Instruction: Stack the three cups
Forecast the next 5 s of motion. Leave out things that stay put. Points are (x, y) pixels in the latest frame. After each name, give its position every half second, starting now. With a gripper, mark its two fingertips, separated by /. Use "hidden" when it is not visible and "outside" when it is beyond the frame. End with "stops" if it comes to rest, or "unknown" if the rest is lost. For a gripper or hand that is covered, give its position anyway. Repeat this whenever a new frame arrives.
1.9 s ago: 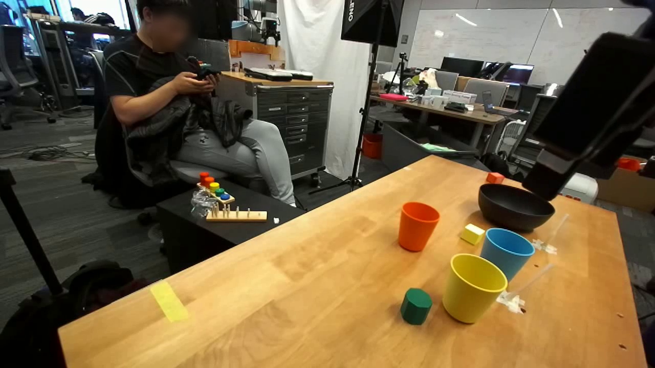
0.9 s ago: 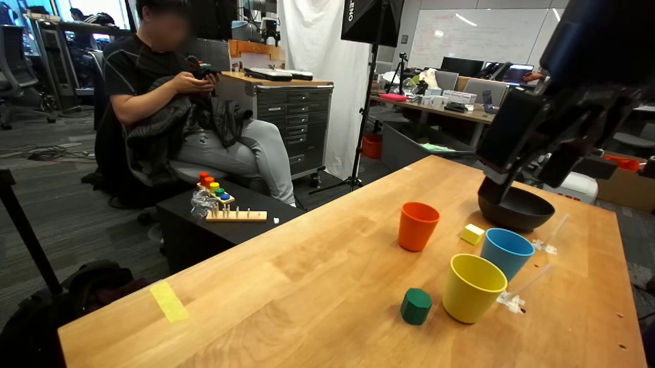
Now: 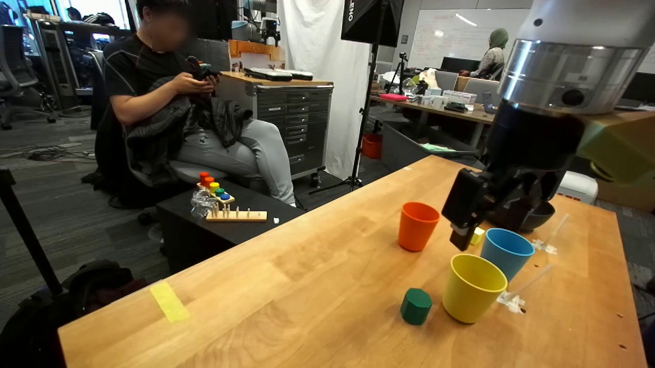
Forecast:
yellow cup: (474, 288) (474, 288) (474, 288) (474, 288) (474, 288) (473, 288) (472, 289) (480, 278) (492, 236) (512, 214) (530, 214)
gripper: (507, 227)/(458, 244) (506, 240)/(459, 259) (497, 264)/(452, 285) (488, 263)/(443, 282) (481, 268)/(439, 286) (465, 284)/(445, 293) (454, 290)/(452, 292) (460, 277)/(457, 278) (473, 228)/(471, 229) (492, 207)/(490, 208) (514, 209)/(512, 209)

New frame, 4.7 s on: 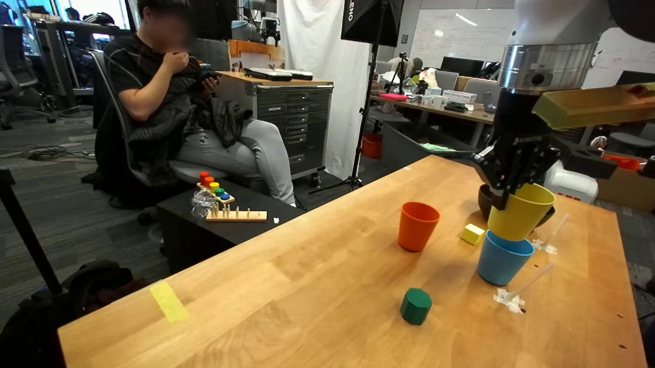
yellow cup: (520, 212) (535, 214) (532, 219) (527, 225) (522, 233) (509, 247) stops
gripper: (501, 206)/(498, 207) (517, 209)/(514, 210) (518, 213)/(515, 213) (509, 217)/(506, 218) (504, 228)/(501, 228) (508, 227)/(495, 228) (521, 220)/(480, 223) (517, 226)/(470, 231) (514, 227)/(467, 232) (515, 229)/(468, 233) (512, 235)/(466, 241)

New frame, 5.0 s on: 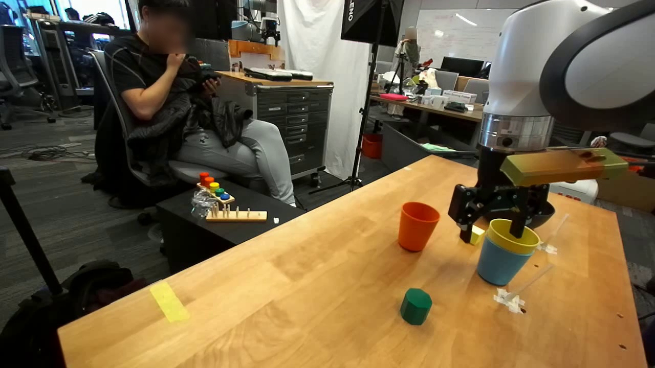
yellow cup: (508, 247) (508, 247) (509, 247) (508, 248) (504, 243) (499, 216) (481, 200) (462, 184) (446, 171) (441, 181) (434, 190)
blue cup: (504, 257) (504, 257) (506, 256) (505, 256) (499, 252) (495, 227) (477, 210) (458, 194) (442, 181) (437, 189) (432, 198)
gripper: (512, 235)/(466, 241) (504, 244)/(473, 248) (491, 247)/(487, 248) (491, 248)/(487, 248) (485, 243)/(482, 244) (479, 214)/(475, 214) (462, 166)/(458, 166) (440, 161)/(436, 160) (427, 164)/(423, 164) (423, 173)/(419, 172) (421, 184)/(417, 184)

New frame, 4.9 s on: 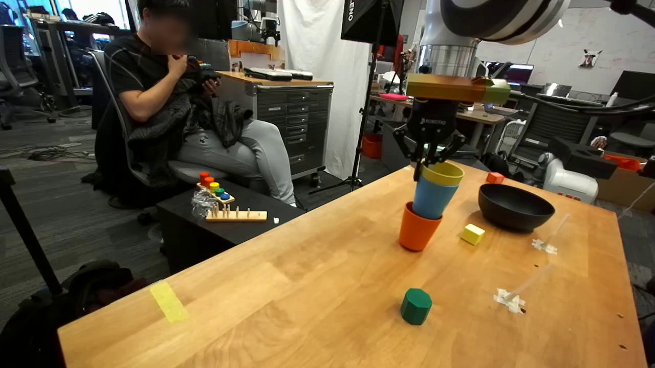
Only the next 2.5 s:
yellow cup: (437, 186) (427, 201) (422, 211) stops
blue cup: (434, 194) (425, 210) (420, 219) stops
gripper: (421, 181)/(417, 181) (423, 195)/(414, 194) (434, 192)/(399, 189) (438, 173)/(391, 166) (469, 180)/(418, 178) (499, 201)/(450, 205)

